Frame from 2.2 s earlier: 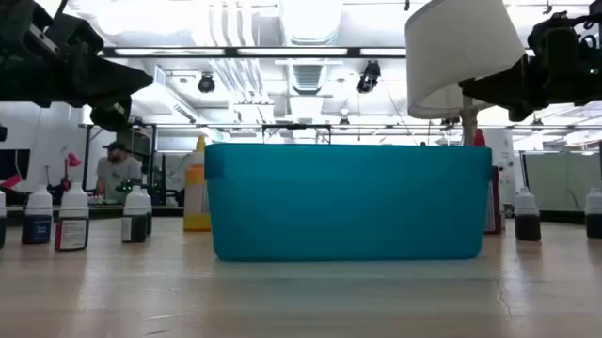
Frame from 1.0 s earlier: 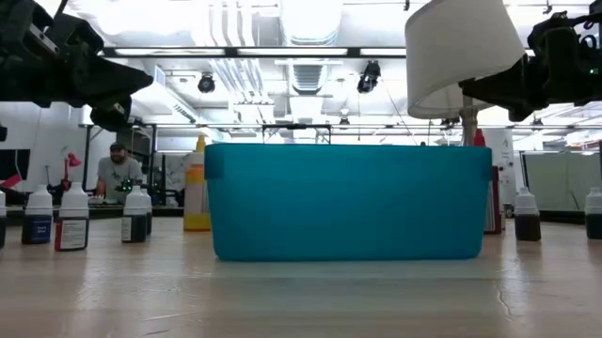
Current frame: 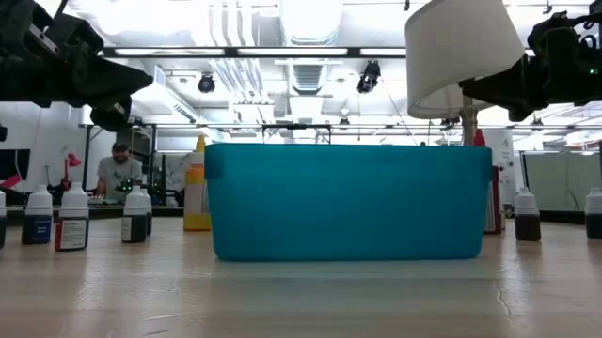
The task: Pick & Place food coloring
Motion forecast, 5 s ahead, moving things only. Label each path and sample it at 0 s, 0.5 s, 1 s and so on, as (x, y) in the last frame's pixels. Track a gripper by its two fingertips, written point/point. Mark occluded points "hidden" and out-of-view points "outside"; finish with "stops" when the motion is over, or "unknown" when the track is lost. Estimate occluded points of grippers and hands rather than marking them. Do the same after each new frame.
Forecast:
robot's right gripper: (463, 91)/(463, 92) (463, 91)/(463, 92) (463, 90)/(462, 92) (463, 87)/(462, 89) (463, 86)/(462, 88) (463, 86)/(462, 87) (463, 88)/(462, 90) (465, 59)/(464, 61) (463, 31)/(463, 33) (450, 12)/(449, 14) outside

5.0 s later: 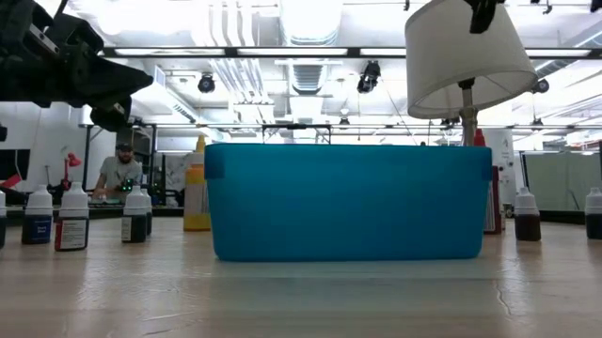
robot's right gripper: outside outside outside outside (415, 5)/(414, 6) (414, 33)/(414, 35) (415, 59)/(415, 60) (422, 55)/(416, 65) (419, 74)/(407, 86) (427, 88)/(414, 98) (436, 112)/(421, 121)

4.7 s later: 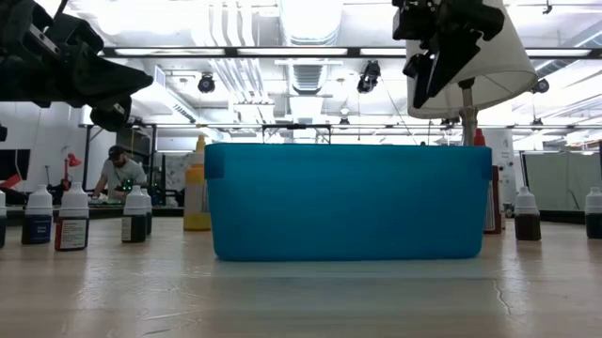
green food coloring bottle: (423, 187) (423, 187) hidden hidden hidden hidden hidden hidden hidden hidden (369, 99)
robot's right gripper: (431, 96)/(417, 106) (438, 126)/(423, 133) (431, 139)/(416, 145) (429, 153)/(415, 158) (426, 160)/(413, 163) (427, 167)/(414, 169) (425, 168)/(417, 170) (421, 165)/(415, 166) (393, 114)/(389, 117) (377, 68)/(372, 72) (362, 63)/(358, 68)

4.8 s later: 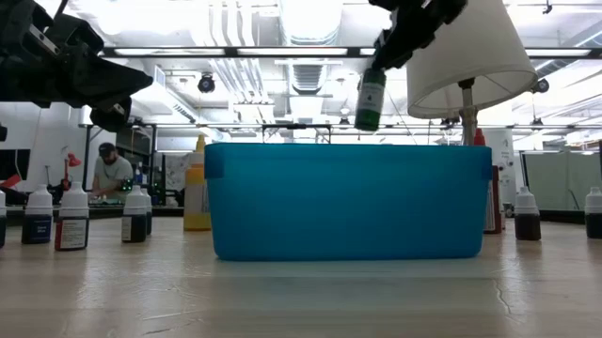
green food coloring bottle: (372, 91) (365, 112) (362, 140) (363, 163) hidden hidden hidden hidden (360, 186) stops
robot's right gripper: (373, 68)/(369, 73) (363, 77)/(359, 81) (357, 119)/(352, 122) (361, 149)/(357, 150) (361, 162)/(357, 163) (361, 165)/(357, 165) (361, 164)/(356, 165) (359, 156)/(353, 158) (378, 114)/(370, 118) (443, 82)/(431, 97) (465, 86)/(443, 106)

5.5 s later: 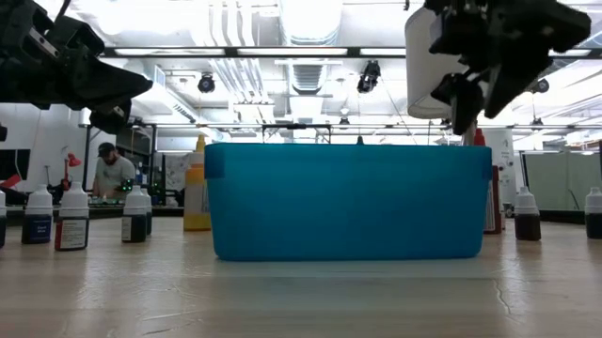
red food coloring bottle: (483, 185) (483, 185) (483, 185) (482, 185) (474, 174) (441, 125) (412, 84) (363, 82) (331, 96) (320, 115) (319, 149)
robot's right gripper: (488, 118)/(459, 133) (496, 144)/(465, 155) (493, 157)/(462, 165) (489, 161)/(468, 166) (482, 161)/(470, 164) (447, 103)/(437, 108) (423, 62)/(414, 69) (364, 48)/(357, 55) (329, 66)/(324, 72) (324, 91)/(321, 96) (321, 130)/(319, 133)

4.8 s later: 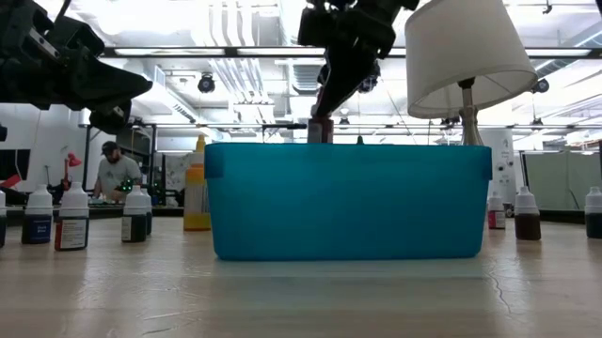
red food coloring bottle: (320, 139) (318, 163) (320, 180) hidden hidden (320, 186) stops
robot's right gripper: (322, 114)/(319, 117) (319, 141)/(316, 143) (323, 156)/(321, 157) (320, 163)/(318, 164) (320, 162)/(318, 164) (321, 160)/(319, 163) (321, 116)/(319, 122) (348, 65)/(342, 75) (419, 67)/(405, 79) (511, 91)/(485, 105) (535, 132)/(502, 141)

